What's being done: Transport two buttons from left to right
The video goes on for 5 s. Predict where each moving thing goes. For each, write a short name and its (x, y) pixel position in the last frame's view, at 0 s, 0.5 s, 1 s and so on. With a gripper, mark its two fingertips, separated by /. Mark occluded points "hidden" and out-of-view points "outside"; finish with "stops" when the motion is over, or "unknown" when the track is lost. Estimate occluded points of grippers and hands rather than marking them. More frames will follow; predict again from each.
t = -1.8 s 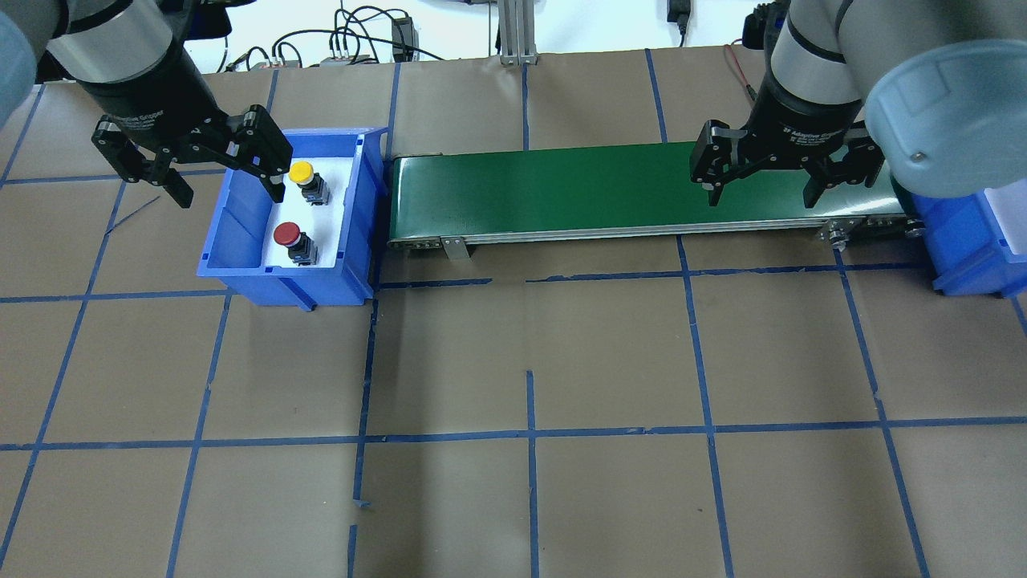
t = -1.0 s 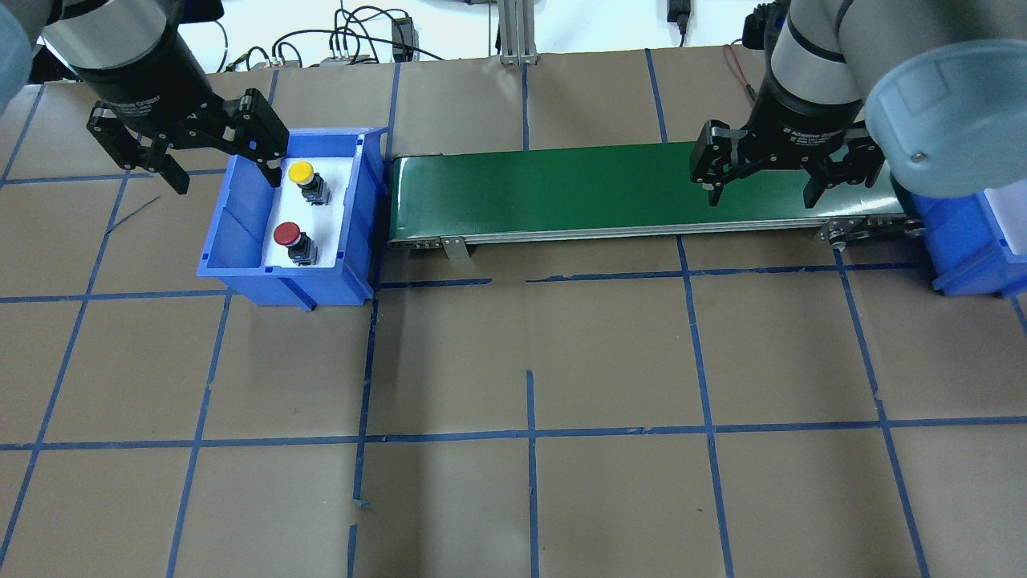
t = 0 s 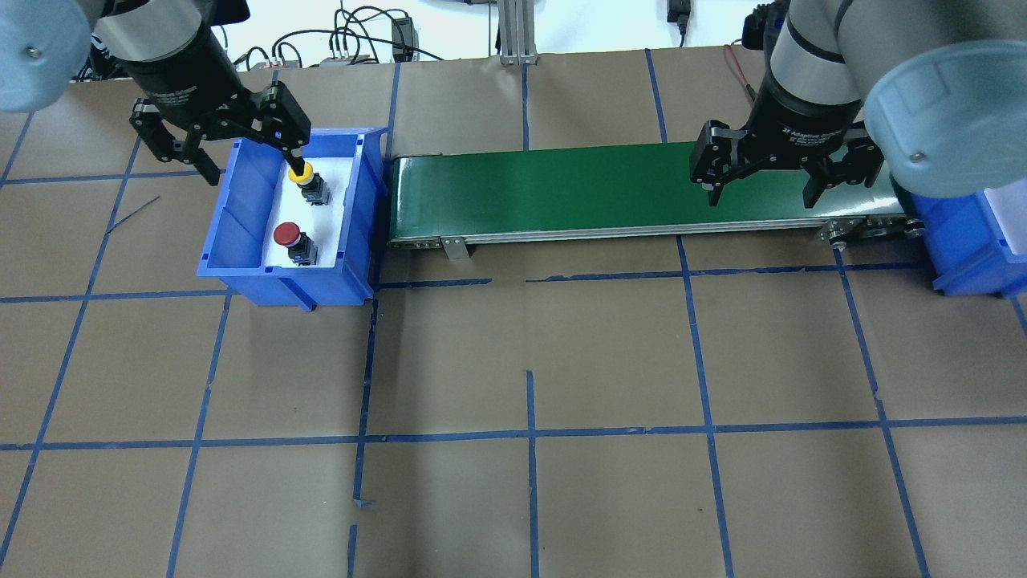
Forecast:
yellow push button: (308, 181) (308, 181) (308, 181) (308, 181) (308, 181) (307, 181) (324, 174) (359, 163) (394, 152) (420, 161) (424, 171)
robot's left gripper: (244, 169)/(316, 160) (264, 129)/(325, 126) (254, 140)/(312, 140) (265, 162)/(321, 161) (278, 174)/(330, 172) (292, 179)/(323, 178) (285, 163)/(310, 162) (276, 138)/(303, 136) (364, 125)/(391, 121) (407, 159)/(434, 156) (411, 174)/(437, 171)

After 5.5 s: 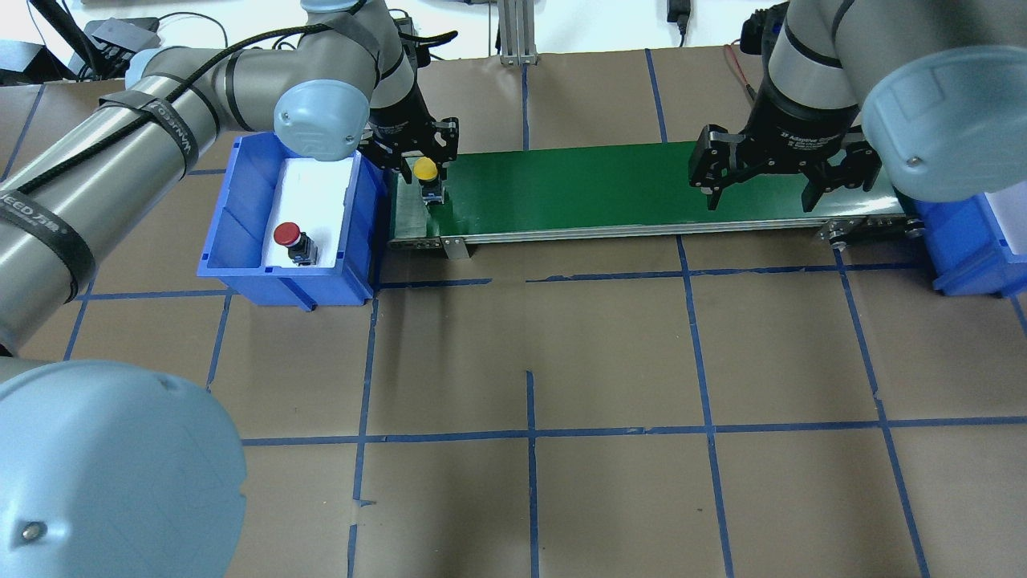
yellow push button: (428, 180) (440, 180) (449, 179) (457, 178) (469, 178) (478, 178) (486, 178) (494, 177) (504, 177) (514, 177) (522, 176)
red push button: (295, 242) (295, 242) (295, 242) (295, 242) (295, 242) (295, 242) (295, 242) (295, 242) (295, 242) (291, 236) (282, 204)
robot's left gripper: (405, 174)/(446, 168) (371, 142)/(432, 132) (279, 165)/(343, 155) (251, 207)/(312, 198) (257, 227)/(315, 218) (262, 233)/(320, 225) (266, 233)/(322, 225) (269, 240)/(324, 232) (266, 243)/(316, 236) (276, 243)/(308, 238) (264, 207)/(287, 204)

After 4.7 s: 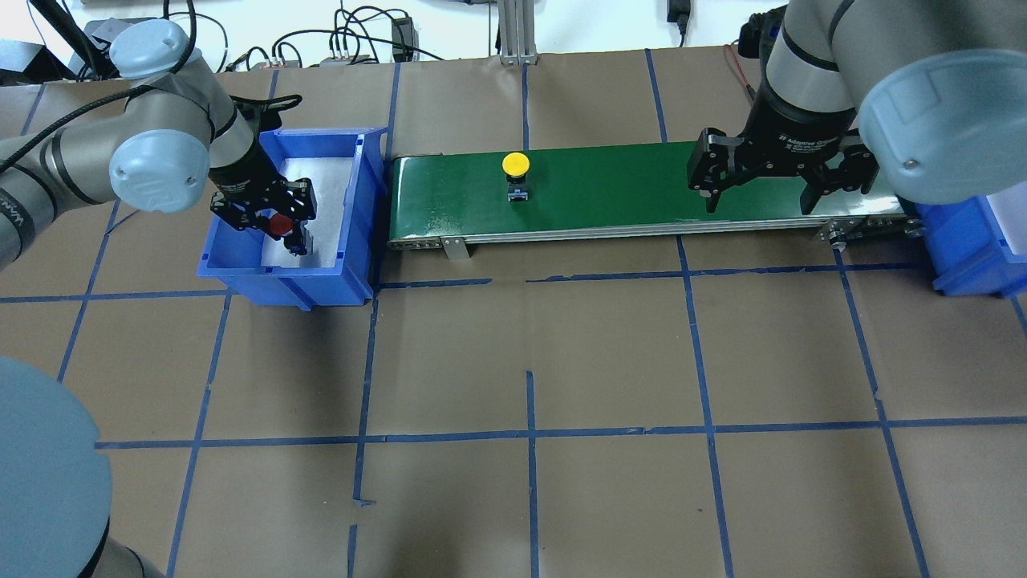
yellow push button: (517, 177) (524, 176) (534, 175) (544, 175) (554, 175) (563, 173) (572, 173) (580, 173) (589, 173) (599, 172) (609, 172)
red push button: (289, 233) (278, 190) (315, 152) (391, 151) (406, 170) (408, 172) (418, 176) (428, 176) (438, 175) (447, 175) (456, 175)
robot's left gripper: (279, 235)/(301, 232) (257, 189)/(280, 185) (314, 144)/(337, 136) (397, 159)/(420, 151) (394, 173)/(417, 171) (397, 175)/(419, 173) (405, 179)/(430, 176) (385, 166)/(442, 157) (310, 166)/(376, 160) (229, 194)/(308, 183) (224, 205)/(306, 188)
robot's right gripper: (713, 206)/(800, 208) (711, 204)/(798, 207) (705, 203)/(790, 207) (704, 203)/(789, 208) (703, 204)/(788, 208) (703, 199)/(788, 203) (705, 195)/(791, 199) (713, 210)/(798, 212) (705, 234)/(783, 224) (717, 231)/(784, 208) (793, 201)/(838, 163)

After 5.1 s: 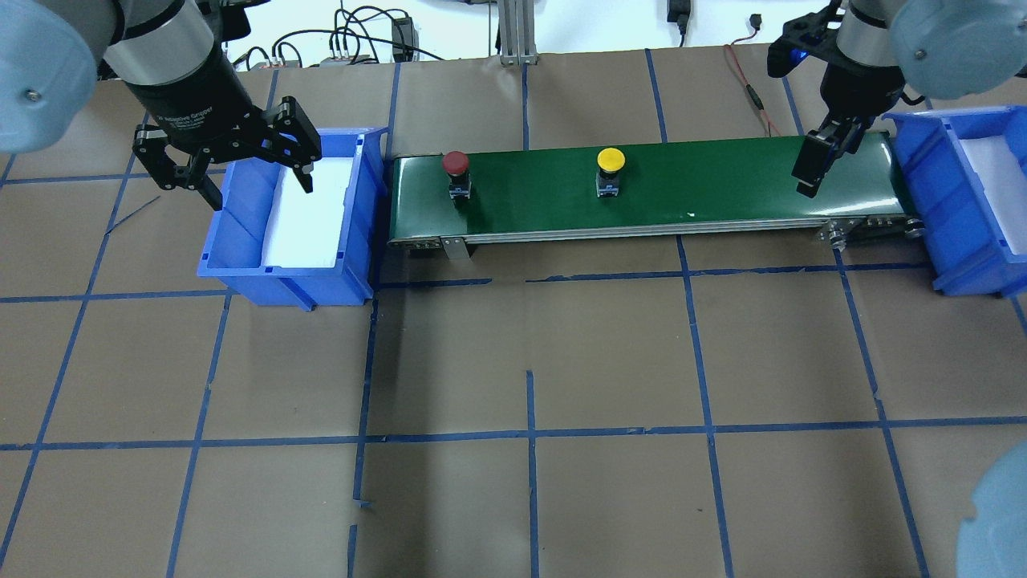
yellow push button: (610, 172) (614, 172) (627, 172) (636, 171) (645, 170) (653, 170) (659, 170) (671, 169) (680, 169) (689, 168) (698, 167)
red push button: (457, 175) (461, 175) (474, 175) (482, 174) (492, 173) (501, 173) (505, 173) (517, 172) (528, 172) (536, 171) (545, 170)
robot's right gripper: (804, 195)/(845, 155) (877, 161)/(884, 115) (877, 176)/(862, 128) (865, 181)/(852, 131) (858, 190)/(845, 141) stops

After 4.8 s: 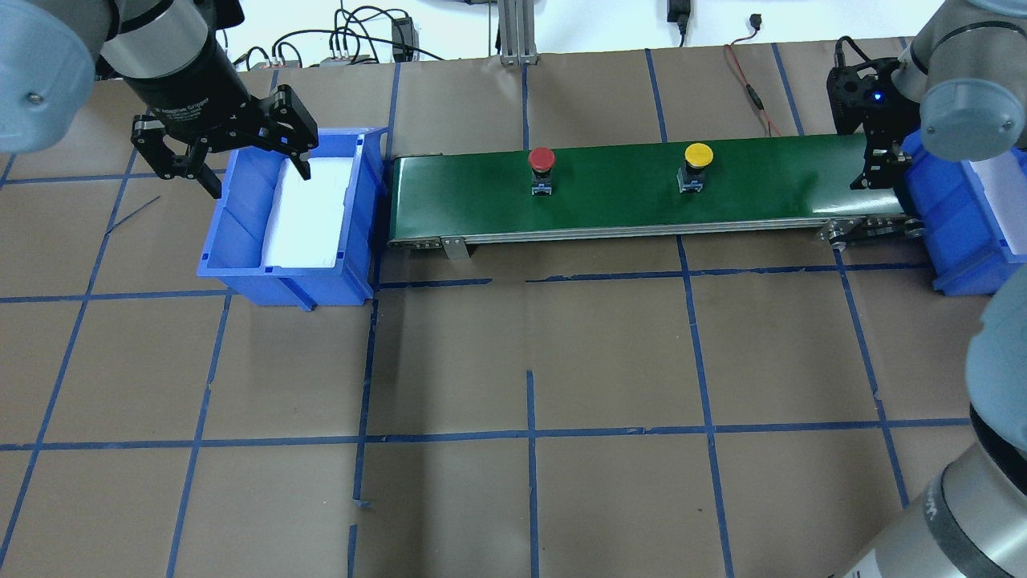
yellow push button: (695, 167) (704, 167) (712, 167) (721, 166) (731, 165) (741, 165) (750, 164) (760, 164) (769, 163) (778, 162) (787, 162)
red push button: (541, 170) (551, 170) (559, 170) (568, 170) (578, 169) (587, 169) (596, 169) (605, 168) (614, 168) (623, 167) (632, 166)

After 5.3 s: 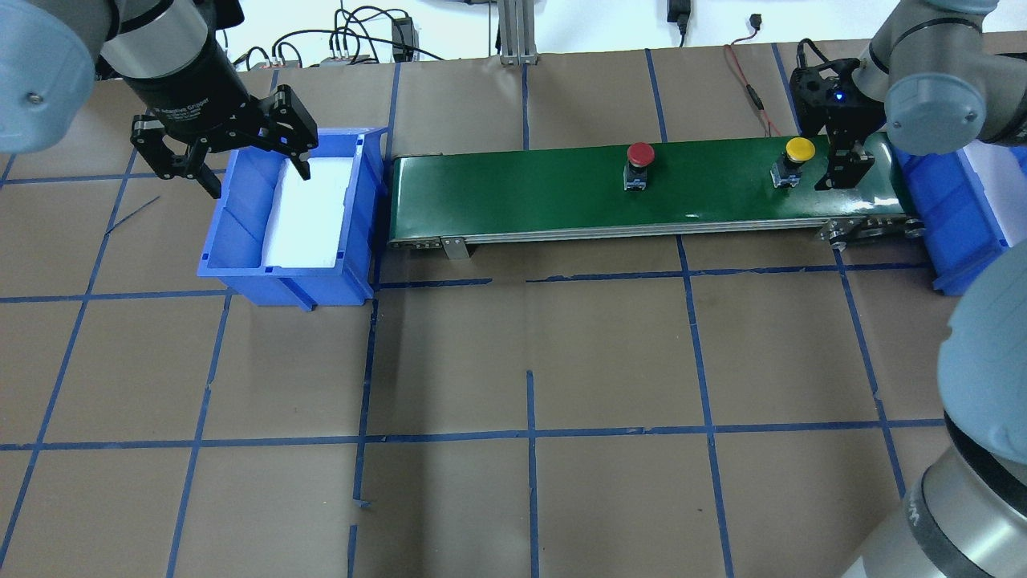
yellow push button: (793, 162) (799, 162) (807, 161) (826, 140) (845, 120) (973, 112) (1013, 150) (1012, 182) stops
red push button: (639, 165) (645, 165) (652, 165) (662, 165) (672, 164) (684, 164) (693, 163) (703, 162) (714, 162) (723, 161) (727, 161)
robot's right gripper: (822, 186)/(809, 138) (816, 186)/(803, 138) (814, 188)/(802, 142) (816, 181)/(808, 150) (855, 131)/(848, 107) (994, 115)/(984, 89) (1025, 180)/(1016, 155) (1011, 204)/(1001, 180) (1021, 208)/(1006, 168) (1020, 178)/(997, 126) (941, 186)/(922, 136)

